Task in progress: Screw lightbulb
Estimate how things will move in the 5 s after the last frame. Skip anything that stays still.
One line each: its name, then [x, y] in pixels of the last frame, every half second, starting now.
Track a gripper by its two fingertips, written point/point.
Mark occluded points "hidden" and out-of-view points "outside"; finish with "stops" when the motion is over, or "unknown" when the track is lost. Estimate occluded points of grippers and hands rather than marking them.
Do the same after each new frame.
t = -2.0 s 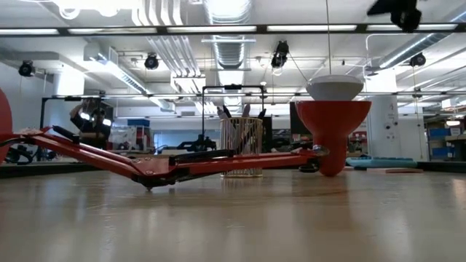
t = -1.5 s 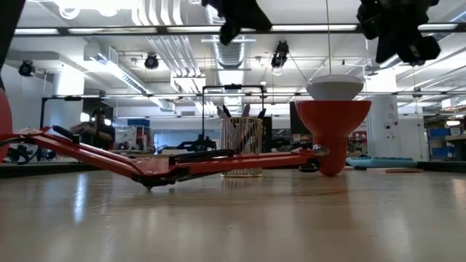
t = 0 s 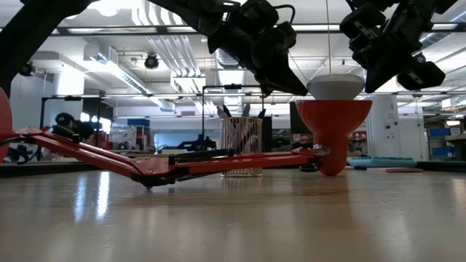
white light bulb: [334, 100] [343, 97] [339, 100] [343, 99] [349, 96] [357, 92] [357, 92] [356, 92] [356, 92] [356, 92] [360, 91]
red desk lamp: [200, 149] [203, 148] [205, 149] [206, 149] [209, 148] [213, 147] stops
robot's left gripper: [307, 93]/[307, 93] [314, 87]/[314, 87] [301, 91]/[301, 91] [311, 95]/[311, 95] [323, 85]/[323, 85] [310, 88]/[310, 88] [323, 76]/[323, 76] [325, 76]/[325, 76] [330, 67]/[330, 67] [310, 90]/[310, 90] [333, 78]/[333, 78]
robot's right gripper: [368, 91]/[368, 91] [362, 97]/[362, 97] [385, 87]/[385, 87] [372, 94]/[372, 94] [372, 94]/[372, 94] [405, 78]/[405, 78] [396, 79]/[396, 79] [390, 84]/[390, 84] [377, 88]/[377, 88] [395, 85]/[395, 85] [381, 88]/[381, 88]

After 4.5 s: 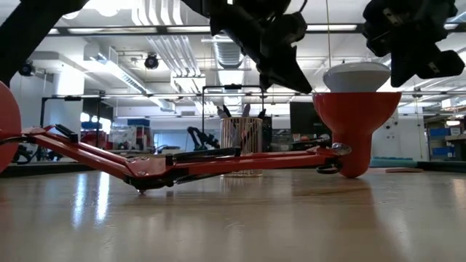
white light bulb: [356, 92] [360, 91] [360, 91] [359, 91] [361, 90] [367, 87] [371, 86] [374, 84] [377, 82] stops
red desk lamp: [213, 147] [216, 147] [217, 147] [217, 147] [218, 147] [220, 146] [222, 146] stops
robot's left gripper: [310, 90]/[310, 90] [333, 78]/[333, 78] [326, 81]/[326, 81] [318, 85]/[318, 85] [331, 76]/[331, 76] [315, 87]/[315, 87] [330, 75]/[330, 75] [319, 71]/[319, 71] [330, 74]/[330, 74] [337, 68]/[337, 68] [330, 69]/[330, 69]
robot's right gripper: [395, 85]/[395, 85] [381, 88]/[381, 88] [391, 74]/[391, 74] [406, 78]/[406, 78] [382, 84]/[382, 84] [410, 66]/[410, 66] [402, 81]/[402, 81] [404, 71]/[404, 71] [432, 69]/[432, 69] [409, 68]/[409, 68] [439, 50]/[439, 50]

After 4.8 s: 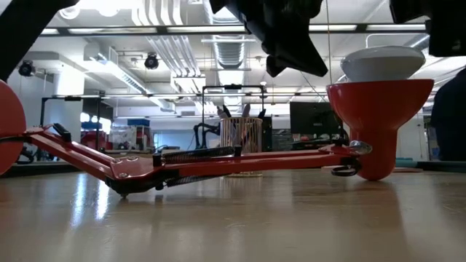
white light bulb: [380, 82] [379, 82] [380, 82] [383, 79] [387, 76] [390, 75] [387, 75] [387, 75] [389, 74] stops
robot's left gripper: [322, 74]/[322, 74] [334, 64]/[334, 64] [330, 65]/[330, 65] [336, 78]/[336, 78] [344, 64]/[344, 64] [334, 73]/[334, 73] [350, 58]/[350, 58] [327, 73]/[327, 73] [339, 63]/[339, 63] [339, 57]/[339, 57] [334, 65]/[334, 65]
robot's right gripper: [433, 54]/[433, 54] [429, 66]/[429, 66] [426, 61]/[426, 61] [434, 63]/[434, 63] [408, 61]/[408, 61] [464, 38]/[464, 38] [418, 62]/[418, 62] [433, 38]/[433, 38] [430, 58]/[430, 58] [398, 55]/[398, 55] [452, 45]/[452, 45]

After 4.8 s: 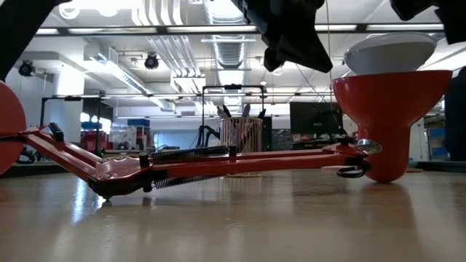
white light bulb: [390, 72] [390, 72] [390, 72] [388, 71] [389, 71] [387, 71] [381, 73] [374, 77] [366, 81] [352, 86] [354, 85]
red desk lamp: [229, 143] [229, 143] [229, 143] [229, 143] [229, 143] [229, 143] [225, 143] [219, 145] [213, 146] [202, 148] [202, 148]
robot's left gripper: [328, 69]/[328, 69] [339, 58]/[339, 58] [334, 61]/[334, 61] [342, 54]/[342, 54] [354, 31]/[354, 31] [342, 60]/[342, 60] [365, 29]/[365, 29] [342, 65]/[342, 65] [349, 54]/[349, 54] [330, 60]/[330, 60] [315, 80]/[315, 80]
robot's right gripper: [452, 41]/[452, 41] [414, 61]/[414, 61] [418, 50]/[418, 50] [439, 47]/[439, 47] [404, 55]/[404, 55] [446, 44]/[446, 44] [403, 49]/[403, 49] outside [416, 50]/[416, 50] [402, 48]/[402, 48] [409, 58]/[409, 58]

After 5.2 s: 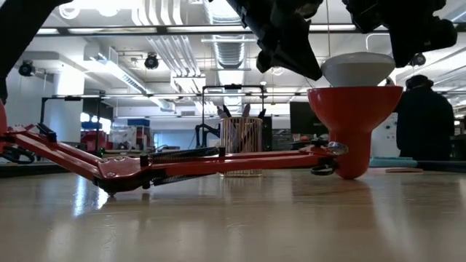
white light bulb: [355, 85] [354, 79] [353, 78] [351, 75] [348, 71] [344, 68] [335, 63] [330, 53] [331, 34] [334, 15] [341, 32]
robot's left gripper: [319, 77]/[319, 77] [316, 72]/[316, 72] [300, 71]/[300, 71] [296, 70]/[296, 70] [289, 73]/[289, 73] [285, 65]/[285, 65] [283, 88]/[283, 88] [287, 87]/[287, 87] [295, 87]/[295, 87] [286, 82]/[286, 82] [235, 40]/[235, 40]
robot's right gripper: [397, 66]/[397, 66] [366, 62]/[366, 62] [410, 39]/[410, 39] [415, 37]/[409, 51] [387, 79]/[371, 84] [355, 67]/[346, 73] [333, 68]/[330, 76] [322, 57]/[320, 67] [318, 66]/[317, 77] [324, 44]/[323, 53] [314, 33]/[317, 40]

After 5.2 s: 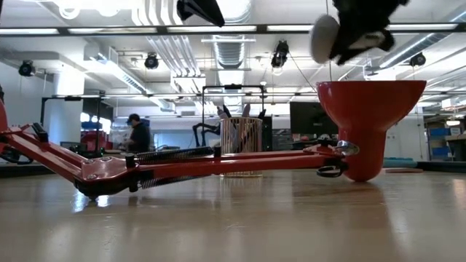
white light bulb: [344, 39] [381, 89] [418, 138] [421, 149] [422, 152] [418, 152] [413, 152] [413, 152] [417, 151] [424, 149] [431, 148]
red desk lamp: [207, 146] [207, 146] [207, 146] [207, 146] [207, 146] [207, 146] [207, 146] [207, 146] [208, 146] [211, 114] [189, 98]
robot's left gripper: [225, 29]/[225, 29] [226, 43]/[226, 43] [228, 41]/[228, 41] [231, 17]/[231, 17] [215, 4]/outside [215, 47]/[212, 23] [245, 134]/[250, 116] [245, 155]/[252, 131] [276, 184]/[285, 166] [289, 141]/[290, 136] [286, 82]/[287, 78]
robot's right gripper: [327, 52]/[333, 58] [379, 123]/[391, 126] [412, 157]/[427, 159] [438, 177]/[457, 176] [425, 160]/[454, 164] [413, 126]/[439, 130] [395, 80]/[416, 89] [385, 55]/[403, 67] [389, 55]/[403, 68] [384, 41]/[393, 55] [384, 40]/[392, 55]

